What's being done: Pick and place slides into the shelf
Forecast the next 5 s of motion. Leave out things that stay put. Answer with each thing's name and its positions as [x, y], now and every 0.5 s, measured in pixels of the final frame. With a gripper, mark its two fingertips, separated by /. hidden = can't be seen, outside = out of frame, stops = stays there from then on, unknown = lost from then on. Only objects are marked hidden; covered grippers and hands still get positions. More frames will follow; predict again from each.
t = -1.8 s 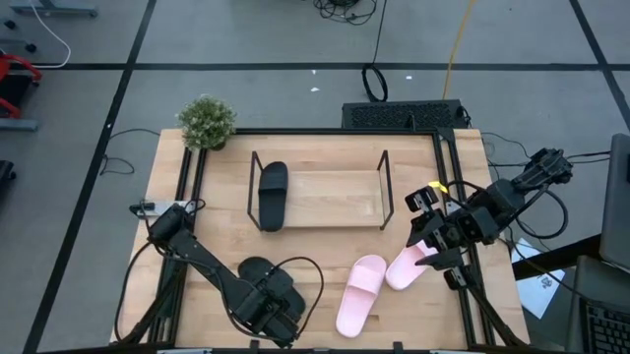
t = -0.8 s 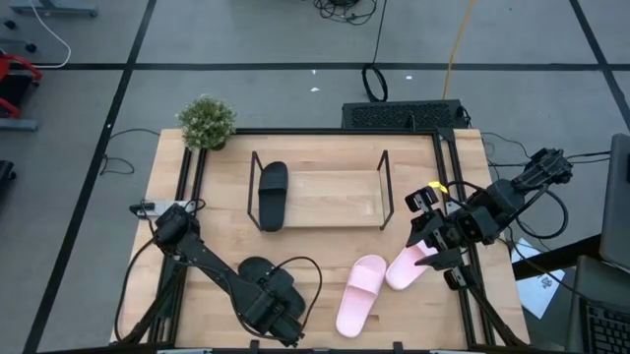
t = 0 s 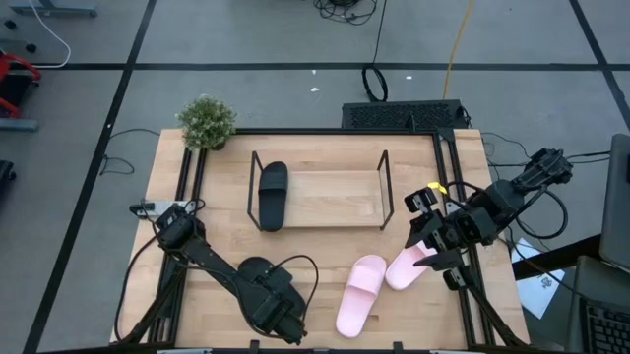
robot's left gripper: [263, 286]/[271, 293] [265, 284]/[273, 291] [263, 280]/[270, 287] [263, 281]/[271, 287] [263, 278]/[271, 285] [259, 276]/[266, 283] [258, 276]/[266, 282] [258, 277]/[265, 283] [262, 279]/[263, 279] [262, 280]/[262, 280] [259, 284]/[259, 284]
robot's right gripper: [417, 262]/[409, 247] [417, 263]/[409, 248] [417, 263]/[409, 248] [417, 263]/[409, 248] [417, 263]/[409, 248] [417, 263]/[409, 248] [408, 253]/[401, 238] stops

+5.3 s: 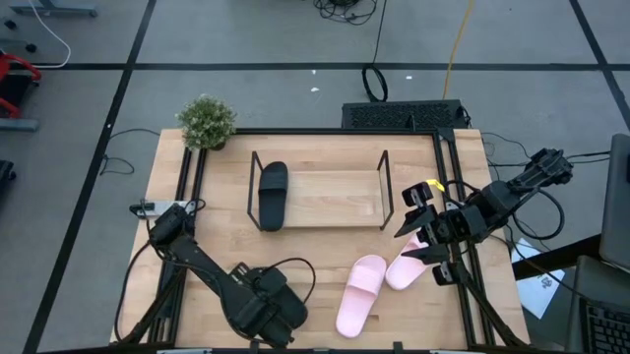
black slide sandal: [278, 297] [304, 291] [317, 257] [320, 210] [318, 185] [316, 184] [310, 190] [303, 192] stops
robot's left gripper: [264, 286]/[264, 286] [289, 280]/[289, 280] [317, 240]/[317, 240] [318, 194]/[318, 194] [317, 169]/[317, 169] [317, 166]/[317, 166] [308, 176]/[308, 176] [300, 181]/[300, 181] stops
robot's right gripper: [404, 252]/[398, 237] [404, 242]/[398, 227] [419, 219]/[417, 203] [426, 188]/[428, 172] [421, 175]/[426, 160] [421, 175]/[426, 160] [420, 173]/[424, 159] [418, 174]/[423, 160] [416, 173]/[422, 158] stops

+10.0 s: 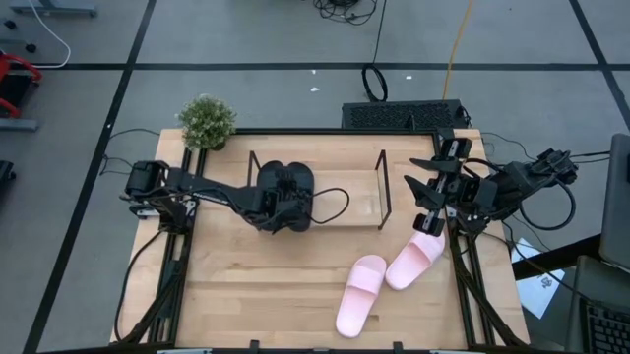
robot's left gripper: [297, 179]/[297, 186] [298, 180]/[298, 186] [298, 181]/[298, 188] [306, 178]/[306, 185] [279, 158]/[284, 165] [249, 191]/[257, 200] [249, 199]/[257, 208] [240, 219]/[247, 229] [233, 232]/[239, 243] stops
robot's right gripper: [408, 174]/[413, 160] [408, 174]/[412, 160] [407, 174]/[412, 160] [406, 175]/[411, 161] [389, 208]/[390, 193] [393, 278]/[391, 263] [377, 295]/[375, 280] [341, 315]/[340, 302] [350, 325]/[350, 313] [363, 309]/[364, 300] [370, 304]/[372, 295]

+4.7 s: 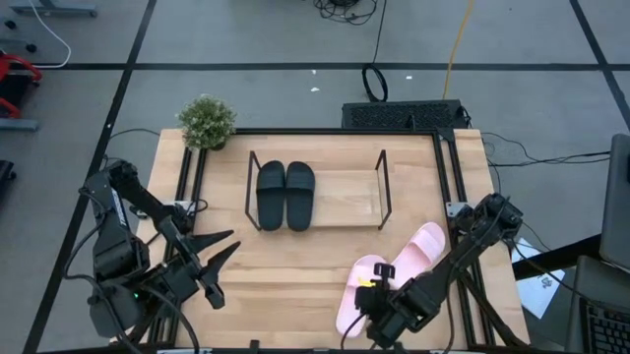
pink slide sandal: [361, 295] [361, 295] [361, 295] [362, 295] [363, 291] [363, 291] [363, 291] [359, 284] [348, 267] [338, 249] [335, 206]
robot's left gripper: [233, 232]/[240, 242] [233, 232]/[240, 242] [233, 232]/[240, 242] [233, 232]/[240, 242] [233, 232]/[240, 242] [234, 232]/[240, 242] [234, 232]/[240, 242] [234, 232]/[240, 242] [234, 232]/[240, 242] [238, 224]/[245, 234] [245, 211]/[252, 220]
robot's right gripper: [363, 305]/[365, 296] [372, 301]/[374, 292] [373, 297]/[375, 288] [375, 292]/[379, 284] [372, 284]/[375, 279] [370, 283]/[372, 279] [372, 281]/[372, 280] [371, 281]/[372, 281] [363, 281]/[363, 281] [347, 243]/[347, 243] [343, 182]/[343, 182]

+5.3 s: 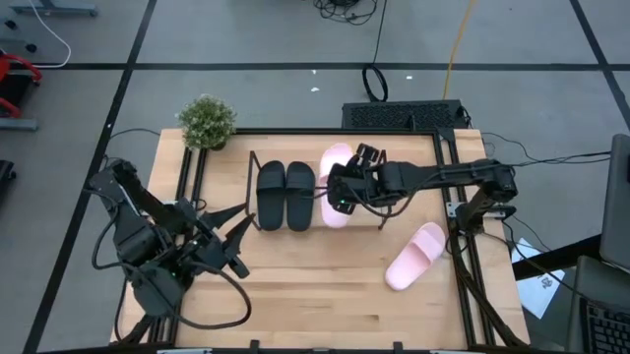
pink slide sandal: [337, 185] [332, 186] [331, 187] [330, 188] [329, 190] [328, 192] stops
robot's right gripper: [342, 171]/[342, 171] [337, 171]/[337, 171] [336, 170]/[336, 170] [335, 174]/[335, 174] [336, 175]/[336, 175] [333, 177]/[333, 177] [335, 181]/[335, 181] [331, 179]/[331, 179] stops

